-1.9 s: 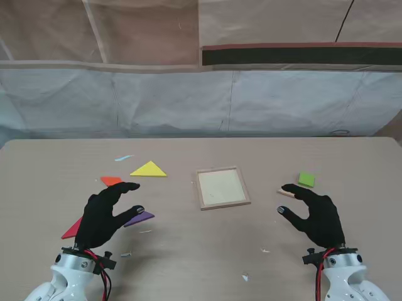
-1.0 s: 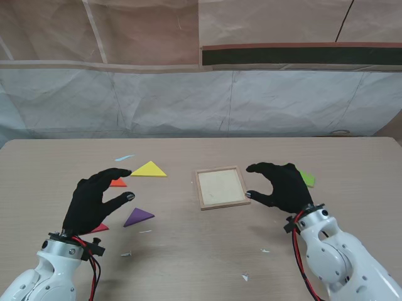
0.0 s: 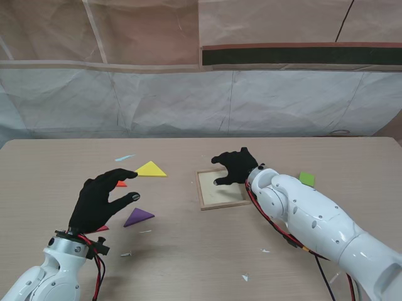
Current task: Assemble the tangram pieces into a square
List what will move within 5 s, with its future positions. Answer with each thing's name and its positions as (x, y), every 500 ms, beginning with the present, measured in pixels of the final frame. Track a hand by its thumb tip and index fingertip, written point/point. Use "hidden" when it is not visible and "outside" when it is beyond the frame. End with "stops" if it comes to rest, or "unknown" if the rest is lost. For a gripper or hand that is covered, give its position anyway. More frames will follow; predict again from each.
square wooden tray: (222, 187) (222, 187) (223, 189) (221, 197) (218, 207) (216, 218) (215, 224) stops
left black-gloved robot hand: (139, 197)/(137, 174) (139, 198)/(138, 176) (140, 198)/(138, 177) (141, 198)/(139, 177) (141, 198)/(139, 176) (140, 200)/(138, 178) (141, 200)/(140, 178) (142, 200)/(140, 178) (144, 200)/(143, 179) (140, 203)/(141, 182) (117, 215)/(121, 190)
right black-gloved robot hand: (215, 182)/(212, 161) (216, 186)/(216, 166) (217, 183)/(219, 167) (216, 188)/(219, 173) (215, 196)/(217, 182) (212, 206)/(212, 192) (212, 211)/(211, 197) (212, 213)/(212, 199) (212, 206)/(212, 189) (212, 199)/(211, 179) (214, 204)/(211, 181)

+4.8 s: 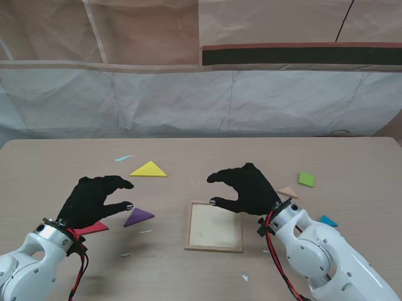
large red triangle: (85, 226) (85, 226) (85, 226) (85, 226) (86, 226) (86, 225) (87, 224) (88, 223) (89, 221) (89, 219) (103, 212)
left black-gloved robot hand: (132, 206)/(133, 186) (94, 230)/(102, 196) (82, 236)/(92, 197) (88, 236)/(94, 202) (91, 236)/(93, 209) (94, 234)/(93, 211) (96, 231)/(95, 210) (98, 228)/(99, 212) (99, 226)/(101, 213) (97, 224)/(100, 211) (109, 218)/(113, 205)
right black-gloved robot hand: (211, 202)/(208, 180) (219, 206)/(216, 184) (220, 209)/(218, 187) (219, 208)/(218, 187) (218, 208)/(218, 188) (218, 209)/(217, 188) (219, 208)/(219, 188) (221, 208)/(222, 188) (223, 208)/(224, 189) (224, 208)/(224, 190) (227, 209)/(225, 190)

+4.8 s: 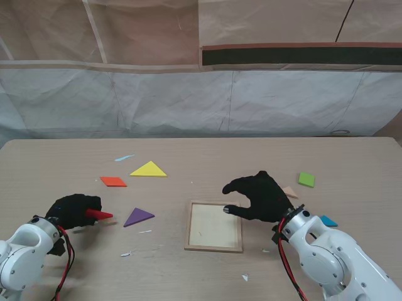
large red triangle: (90, 217) (126, 204) (156, 200) (179, 199) (192, 204) (203, 213) (211, 220) (212, 223) (212, 226) (214, 229) (214, 230)
left black-gloved robot hand: (97, 222)/(100, 209) (131, 212)/(136, 199) (160, 208)/(167, 195) (183, 207)/(189, 194) (196, 212)/(203, 199) (207, 221)/(214, 207) (215, 229)/(223, 215) (217, 233)/(225, 220) (218, 236)/(226, 224) (220, 239)/(227, 227) (218, 238)/(226, 227)
right black-gloved robot hand: (224, 209)/(224, 191) (231, 209)/(227, 189) (232, 214)/(226, 191) (233, 218)/(225, 195) (233, 224)/(225, 200) (234, 230)/(226, 206) (236, 237)/(228, 213) stops

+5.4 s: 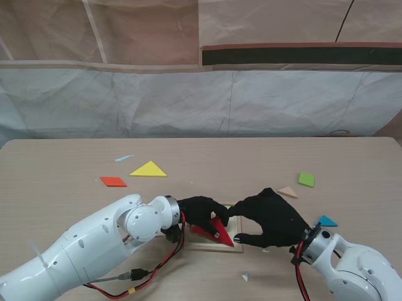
large red triangle: (214, 230) (214, 230) (214, 232) (213, 233) (212, 233) (212, 236) (212, 238) stops
left black-gloved robot hand: (218, 236)/(225, 225) (217, 232)/(223, 222) (219, 233)/(224, 222) (216, 232)/(222, 222) (221, 231)/(223, 221) (222, 233)/(222, 226) (222, 235)/(222, 228) (222, 235)/(223, 229) (222, 229)/(223, 222) (221, 224)/(224, 216) (206, 211)/(211, 199)

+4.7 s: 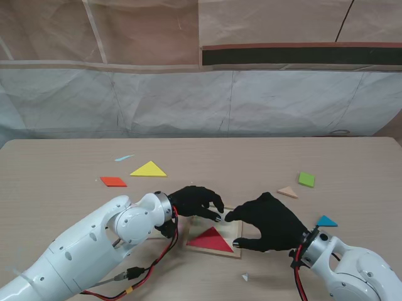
large yellow triangle: (150, 171) (150, 171) (150, 171) (150, 171) (150, 171) (149, 171) (149, 173) (149, 175) (150, 176) (150, 172) (157, 167)
left black-gloved robot hand: (219, 219)/(222, 212) (194, 204)/(201, 188) (169, 188)/(181, 165) (152, 179)/(167, 152) (148, 180)/(162, 155) (148, 182)/(160, 160) (148, 181)/(158, 164) (149, 181)/(157, 167) (151, 182)/(158, 170) (152, 178)/(159, 166) (162, 173)/(165, 159)
right black-gloved robot hand: (234, 243)/(225, 219) (232, 241)/(224, 217) (230, 239)/(223, 215) (229, 235)/(223, 212) (228, 230)/(224, 208) (230, 231)/(225, 209) (232, 235)/(228, 213) (234, 238)/(230, 216) stops

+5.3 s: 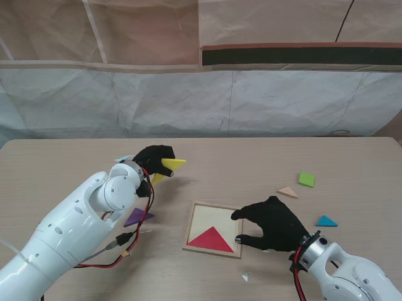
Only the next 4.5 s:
large yellow triangle: (166, 167) (184, 182) (206, 195) (223, 203) (231, 208) (231, 216) (228, 223) (227, 226) stops
left black-gloved robot hand: (171, 174)/(173, 159) (192, 188)/(189, 172) (215, 200)/(208, 183) (231, 207)/(225, 190) (238, 212)/(233, 196) (239, 213)/(235, 200) (234, 214)/(231, 207) (235, 214)/(230, 208) (236, 217)/(231, 209) (235, 218)/(229, 211)
right black-gloved robot hand: (236, 239)/(232, 217) (237, 243)/(233, 221) (236, 247)/(232, 224) (236, 248)/(232, 225) (237, 248)/(234, 225) (237, 248)/(234, 225) (239, 248)/(235, 224) (238, 249)/(234, 225) stops

